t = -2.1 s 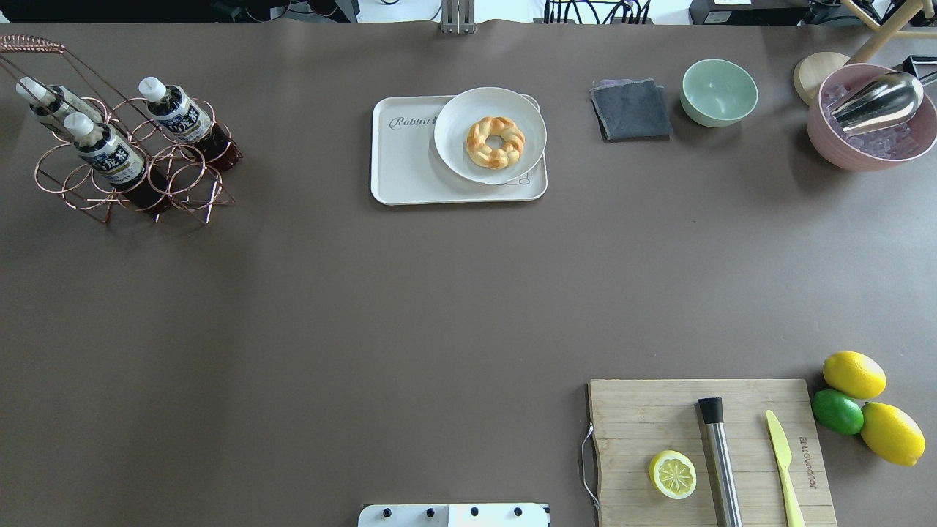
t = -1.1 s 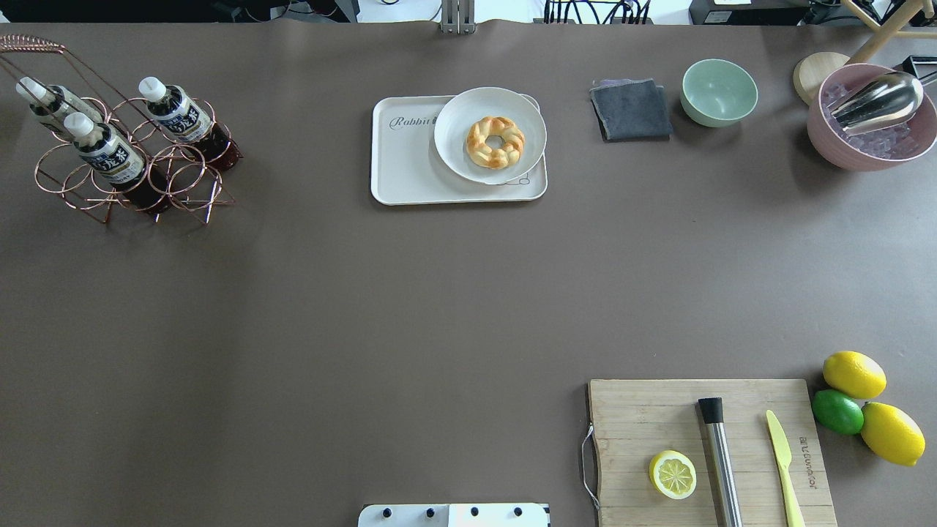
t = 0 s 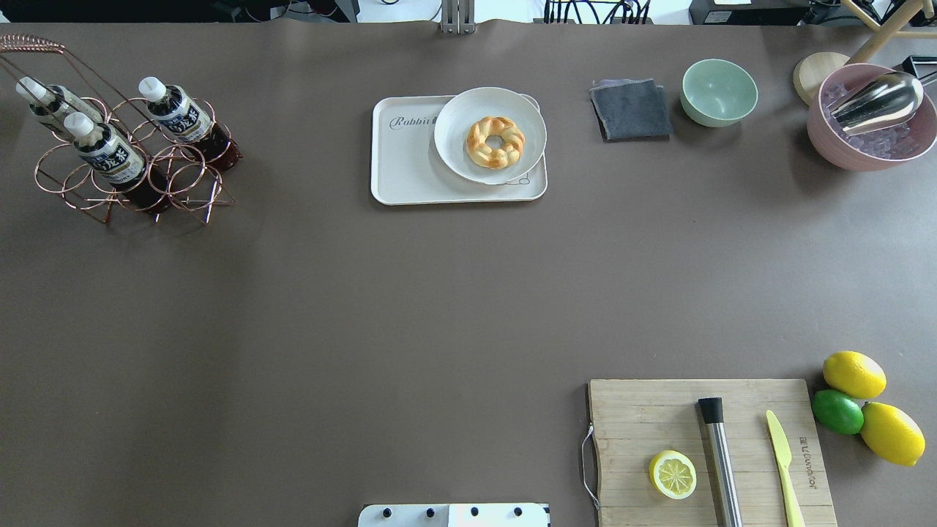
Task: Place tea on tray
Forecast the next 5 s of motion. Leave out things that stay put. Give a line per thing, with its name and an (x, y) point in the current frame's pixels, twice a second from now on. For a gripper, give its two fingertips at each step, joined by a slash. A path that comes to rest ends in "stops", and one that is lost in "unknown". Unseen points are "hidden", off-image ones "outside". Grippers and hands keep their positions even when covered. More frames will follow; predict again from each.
robot's left gripper: outside outside outside outside outside outside outside outside/(16, 177) (33, 164)/(90, 168) (40, 154)/(96, 164) (50, 126)/(105, 137)

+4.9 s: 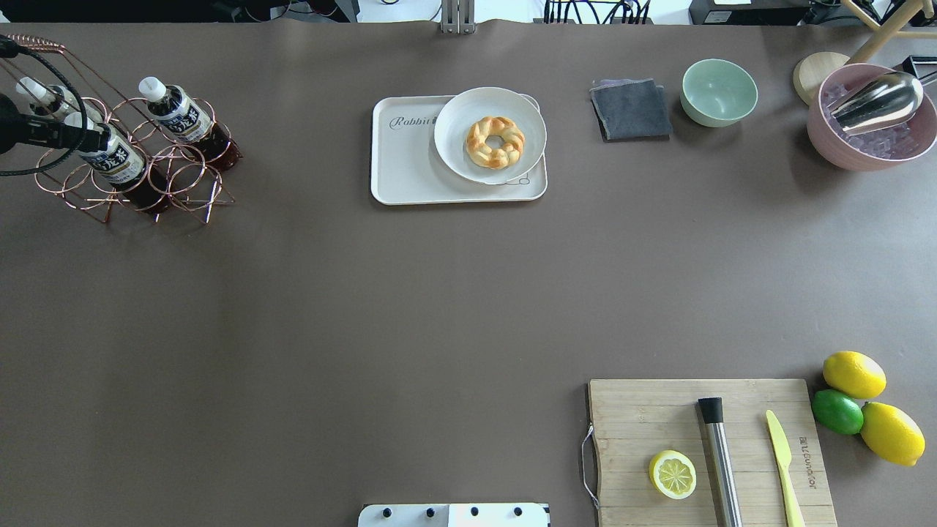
dark tea bottle with white cap: (122, 165) (122, 165) (119, 164) (101, 154) (52, 130) (32, 133) (118, 174) (220, 216) (395, 264) (432, 291) (440, 303)
robot's left gripper: (49, 131)/(104, 143) (53, 118)/(105, 129) (69, 118)/(90, 122) (46, 101)/(69, 105) outside outside (53, 119)/(82, 117) (248, 185)/(278, 182) (364, 217)/(390, 213) (409, 249)/(434, 246) (417, 262)/(442, 259)

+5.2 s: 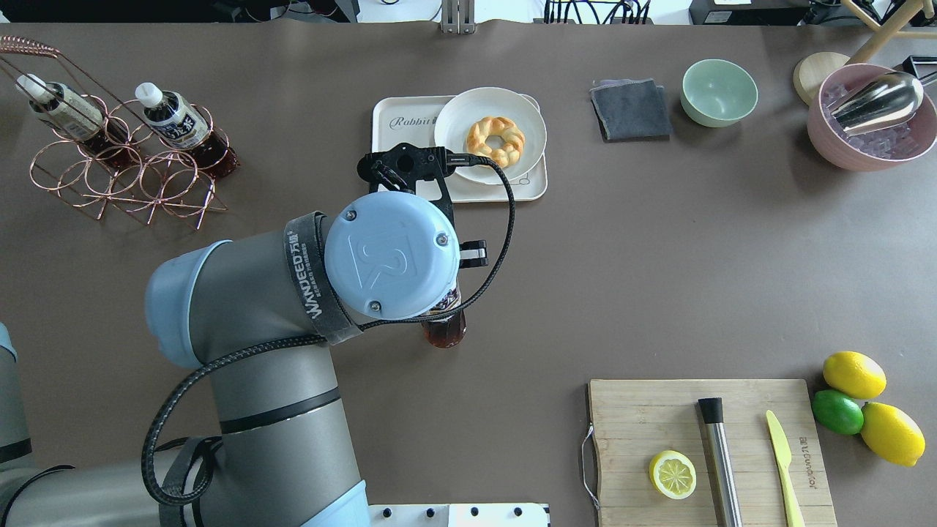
robot's left gripper: (420, 262)/(445, 260) (418, 264)/(443, 262) (414, 265)/(452, 262) (371, 230)/(432, 227) (236, 163)/(299, 164) (106, 127)/(169, 135) (54, 118)/(118, 128) (35, 121)/(97, 130) (26, 135)/(86, 144) stops
robot's right gripper: outside outside outside (921, 184)/outside (752, 166)/(810, 164) (583, 219)/(648, 220) (473, 270)/(544, 272) (426, 300)/(496, 302) (411, 302)/(478, 304) (413, 305)/(471, 307) (413, 301)/(469, 302)

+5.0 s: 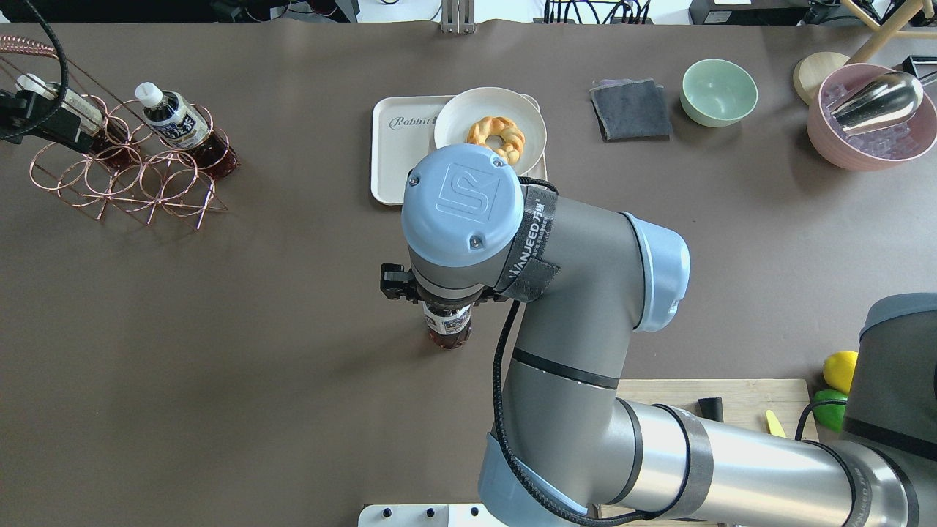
dark tea bottle with white cap: (448, 313) (447, 311) (434, 278) hidden hidden hidden hidden hidden (401, 114) stops
robot's left gripper: (23, 135)/(85, 144) (23, 134)/(85, 144) (18, 134)/(81, 143) outside/(9, 168) outside outside outside outside outside outside outside
robot's right gripper: (413, 301)/(469, 302) (424, 296)/(456, 297) (420, 270)/(445, 270) (384, 159)/(408, 160) (371, 95)/(394, 96) (374, 94)/(397, 95) (352, 80)/(414, 83) (513, 110)/(574, 107) (789, 164)/(845, 153) outside outside

